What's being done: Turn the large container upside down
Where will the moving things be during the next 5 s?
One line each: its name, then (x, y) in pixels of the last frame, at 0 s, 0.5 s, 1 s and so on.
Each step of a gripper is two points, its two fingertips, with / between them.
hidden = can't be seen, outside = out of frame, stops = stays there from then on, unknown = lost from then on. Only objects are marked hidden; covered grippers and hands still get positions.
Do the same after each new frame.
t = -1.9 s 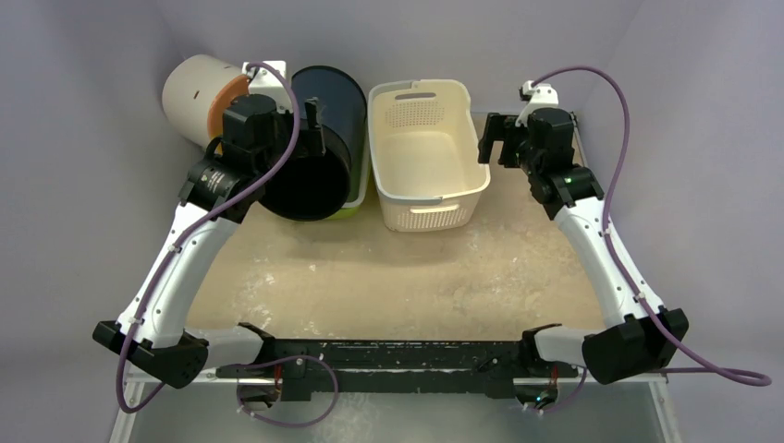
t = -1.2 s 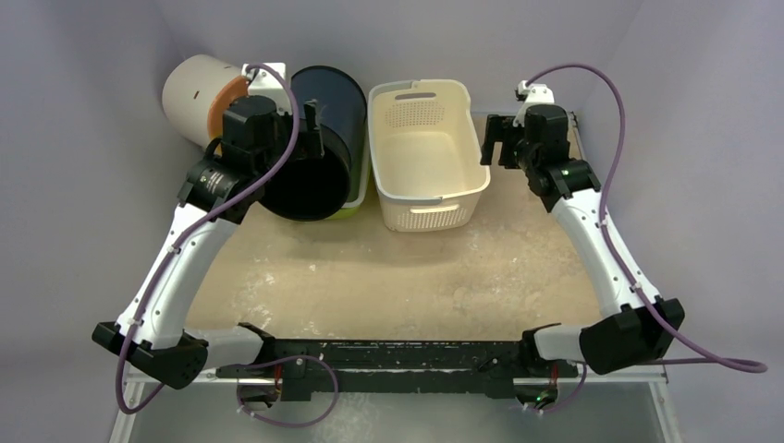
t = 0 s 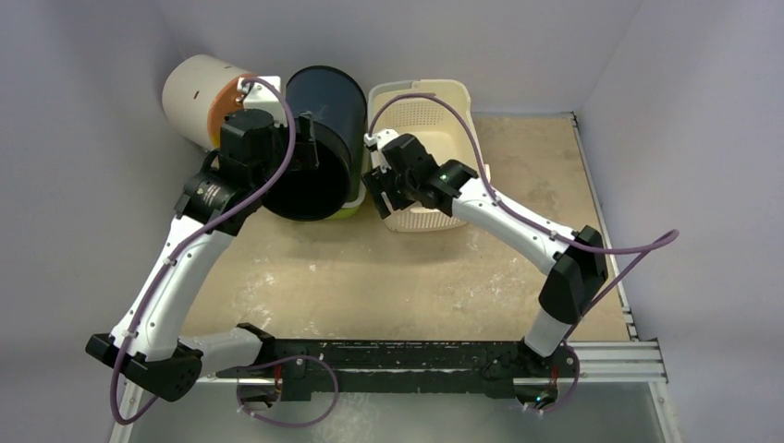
cream perforated basket: (426, 154) (438, 160) (448, 163) (443, 152) (456, 146) (477, 157) (491, 148) (477, 124) stops
robot's right gripper: (378, 206)/(403, 190) (383, 202)/(391, 197) (388, 195)/(391, 194) (391, 120)/(395, 119) (438, 135)/(440, 134) (450, 169)/(452, 168) (453, 188)/(455, 188) (431, 146)/(435, 146) (436, 165)/(456, 171) (460, 118)/(485, 135) (481, 105)/(499, 124)

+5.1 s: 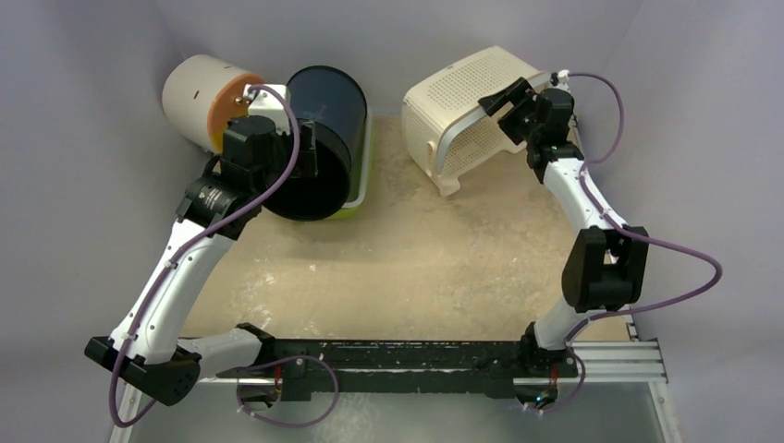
cream perforated basket: (475, 120) (478, 114) (502, 127) (428, 124) (422, 133) (445, 135) (453, 142) (453, 147) (452, 152) stops
robot's left gripper: (266, 147)/(311, 149) (267, 146)/(312, 150) (272, 152)/(316, 156) (272, 152)/(316, 157) (271, 151)/(316, 156) (273, 151)/(317, 156) (281, 152)/(324, 157) (283, 149)/(326, 154) (284, 147)/(326, 153) (288, 143)/(330, 149) (286, 140)/(328, 144)
robot's right gripper: (479, 102)/(497, 120) (474, 102)/(475, 103) (494, 126)/(495, 128) (436, 129)/(436, 130) (438, 140)/(436, 141) (481, 153)/(479, 156) (495, 170)/(491, 177) (505, 184)/(500, 193) (520, 178)/(518, 186) (527, 133)/(534, 141) (456, 77)/(474, 78)

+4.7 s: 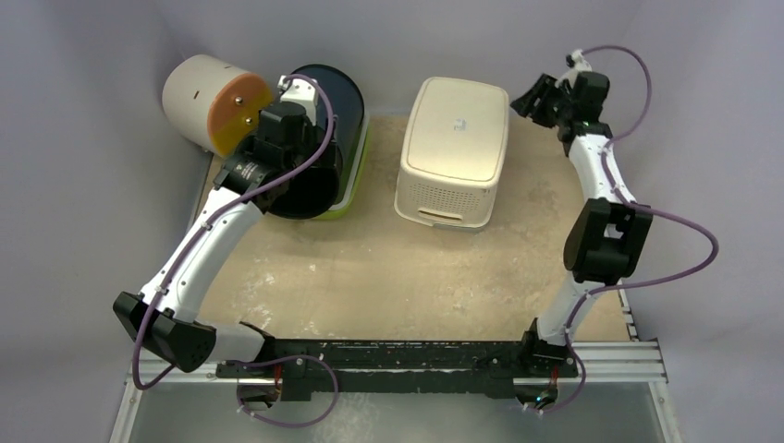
cream perforated basket: (452, 154) (452, 154) (453, 154) (489, 156) (545, 158) (568, 158) stops
large black ribbed bin: (305, 155) (305, 155) (305, 155) (305, 155) (305, 155) (305, 155) (305, 155) (305, 155) (302, 155) (292, 161) (271, 182)
robot's left gripper: (287, 141)/(329, 146) (280, 138)/(324, 141) (276, 138)/(320, 140) (276, 138)/(320, 141) (272, 142)/(316, 143) (272, 142)/(316, 143) (265, 130)/(310, 128) (276, 149)/(306, 137) (289, 156)/(310, 139) (303, 142)/(305, 140) (260, 166)/(262, 164)
robot's right gripper: (510, 105)/(525, 111) (416, 95)/(434, 94) (378, 135)/(396, 131) (399, 133)/(419, 130) (475, 153)/(497, 154) (475, 150)/(503, 148) (426, 122)/(453, 117) (426, 133)/(451, 130) (427, 136)/(452, 132) (426, 136)/(451, 132) (423, 140)/(446, 137)

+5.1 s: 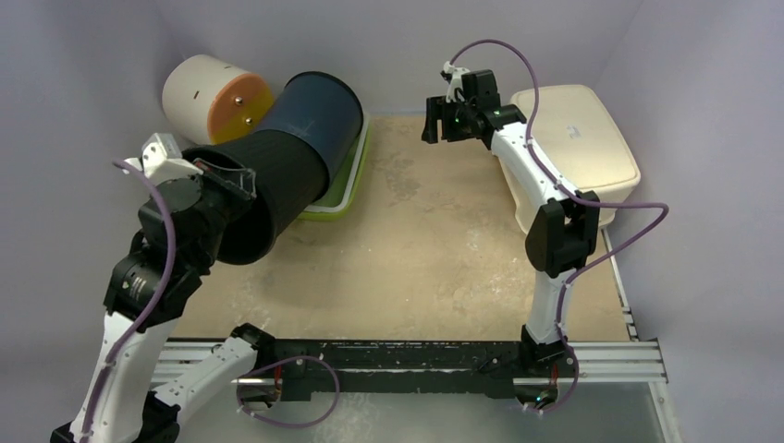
large black ribbed bin: (260, 192) (240, 233) (291, 271) (319, 269) (337, 266) (349, 265) (352, 264) (348, 264) (350, 264) (351, 265) (354, 270)
robot's left gripper: (249, 170)/(251, 169) (213, 155)/(214, 154) (251, 153)/(253, 152) (279, 173)/(298, 164) (293, 201)/(318, 197) (305, 200)/(328, 197) (302, 199)/(325, 196) (318, 194)/(346, 199) (325, 177)/(349, 194) (339, 187)/(357, 203) (345, 196)/(356, 206)
robot's right gripper: (423, 138)/(446, 134) (428, 128)/(452, 124) (435, 138)/(461, 134) (433, 151)/(458, 147) (428, 155)/(451, 151) (399, 175)/(420, 172) (393, 170)/(413, 186) (400, 177)/(421, 189) (401, 186)/(422, 194) (404, 201)/(426, 207) (404, 202)/(426, 207)

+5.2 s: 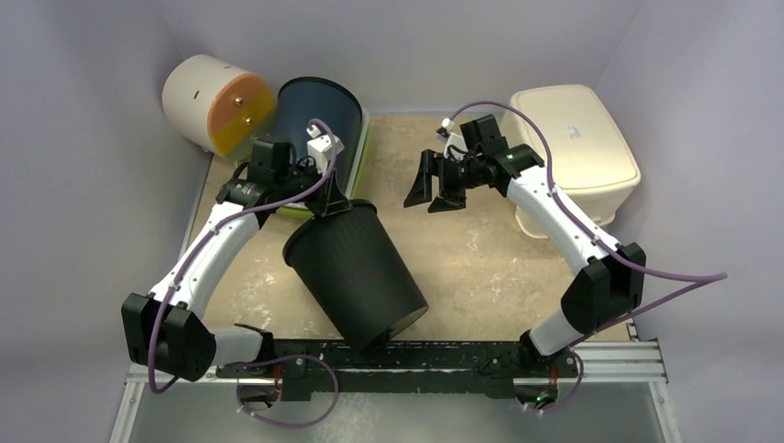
large black ribbed bin: (355, 273) (361, 268) (400, 228) (425, 211) (422, 204) (409, 212) (417, 213) (430, 217) (437, 221) stops
robot's left gripper: (350, 203)/(352, 205) (354, 198)/(357, 199) (370, 171)/(374, 171) (385, 166)/(387, 164) (372, 168)/(373, 166) (350, 189)/(351, 187) (357, 187)/(365, 182) (370, 197)/(381, 193) (374, 208)/(386, 205) (380, 204)/(394, 202) (394, 212)/(397, 211)
robot's right gripper: (405, 204)/(427, 210) (408, 204)/(430, 209) (449, 178)/(472, 186) (464, 179)/(487, 188) (473, 171)/(497, 181) (471, 178)/(494, 188) (469, 178)/(492, 188) stops

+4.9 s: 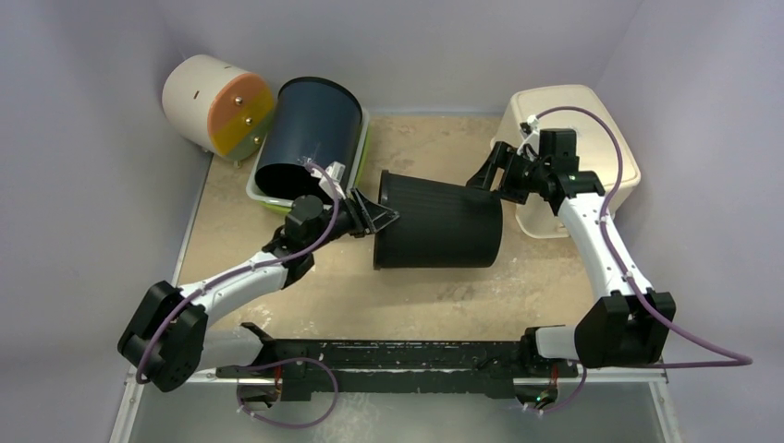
large black ribbed bin: (437, 221) (434, 223) (438, 203) (464, 185) (465, 177) (450, 180) (446, 177) (447, 184) (440, 213) (438, 218) (434, 224)
robot's left gripper: (389, 214)/(398, 213) (392, 216)/(392, 216) (395, 192)/(395, 191) (424, 171)/(423, 170) (430, 171)/(429, 170) (399, 202)/(399, 201) (393, 218)/(393, 213) (371, 253)/(374, 243) (371, 233)/(378, 224) (357, 229)/(371, 224) (376, 243)/(388, 247)
robot's right gripper: (467, 184)/(490, 193) (470, 179)/(495, 188) (489, 144)/(522, 152) (495, 146)/(529, 155) (501, 142)/(536, 151) (487, 142)/(519, 149) (479, 143)/(510, 148) (487, 141)/(519, 147) (486, 140)/(517, 146) (486, 146)/(517, 151) (491, 129)/(524, 134)

